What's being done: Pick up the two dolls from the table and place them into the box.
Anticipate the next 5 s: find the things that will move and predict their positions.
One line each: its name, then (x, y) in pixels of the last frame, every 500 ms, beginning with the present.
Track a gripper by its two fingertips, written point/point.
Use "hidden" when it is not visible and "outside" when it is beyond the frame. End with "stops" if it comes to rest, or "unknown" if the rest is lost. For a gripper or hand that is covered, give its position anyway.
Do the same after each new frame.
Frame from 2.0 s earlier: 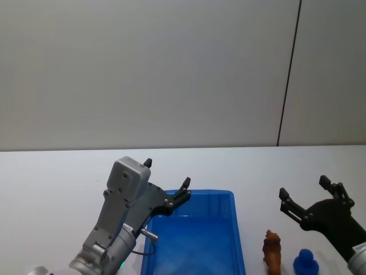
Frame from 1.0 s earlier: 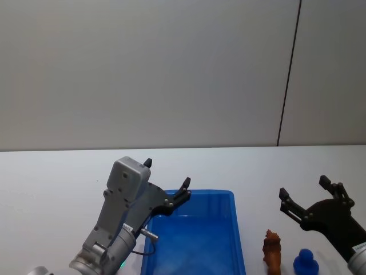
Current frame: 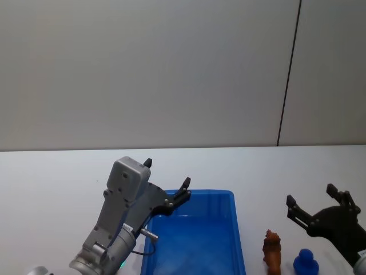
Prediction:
blue rubber toy: (306, 264) (306, 264) (306, 264) (306, 263) (306, 261) (304, 248) (286, 235) (256, 226) (223, 237) (190, 247) (166, 253)
robot's right gripper: (289, 199)/(326, 188) (294, 220)/(331, 209) (291, 239)/(326, 228) (289, 251)/(316, 243) (294, 252)/(305, 248) (293, 239)/(301, 236) (282, 219)/(288, 217) (246, 218)/(251, 215) (206, 228)/(211, 224) (189, 233)/(206, 220) (202, 234)/(233, 213)

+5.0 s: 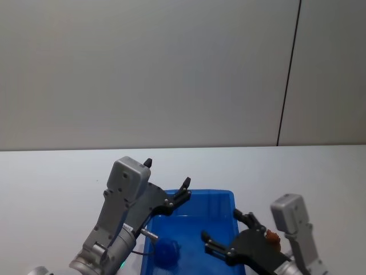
brown toy lion: (272, 254) (272, 254) (272, 254) (272, 254) (272, 254) (271, 254) (271, 251) (272, 233) (257, 213) (226, 207) (192, 253)
robot's right gripper: (202, 234)/(233, 213) (239, 231)/(274, 215) (265, 240)/(303, 228) (265, 251)/(303, 240) (258, 262)/(294, 252) (257, 266)/(283, 259) (266, 264)/(277, 261) (272, 246)/(284, 243) (256, 223)/(267, 220) (224, 219)/(235, 215) (213, 221)/(238, 211)

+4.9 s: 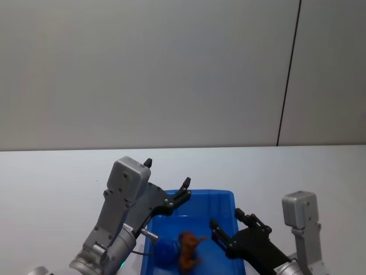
brown toy lion: (190, 252) (198, 256) stops
pink toy pig: hidden hidden hidden (110, 257) (110, 257) (110, 257) (110, 257) (110, 257) (109, 257) (110, 251) (117, 228)
robot's left gripper: (149, 161)/(185, 179) (149, 161)/(185, 179) (149, 161)/(185, 179) (143, 165)/(180, 182) (117, 180)/(155, 194) (96, 205)/(134, 216) (86, 224)/(125, 234) (84, 240)/(122, 249) (89, 253)/(120, 260) (100, 256)/(114, 259) (107, 233)/(120, 236)
robot's right gripper: (212, 221)/(234, 213) (227, 216)/(262, 204) (260, 213)/(298, 205) (273, 213)/(313, 208) (277, 213)/(317, 208) stops

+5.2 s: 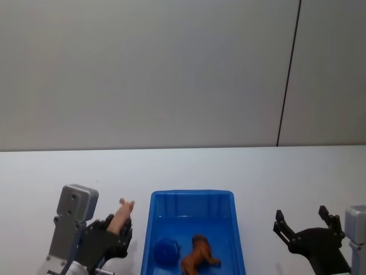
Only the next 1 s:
pink toy pig: (120, 218) (141, 192) (182, 262)
robot's left gripper: (111, 218)/(125, 222) (134, 189)/(147, 195) (158, 177)/(178, 188)

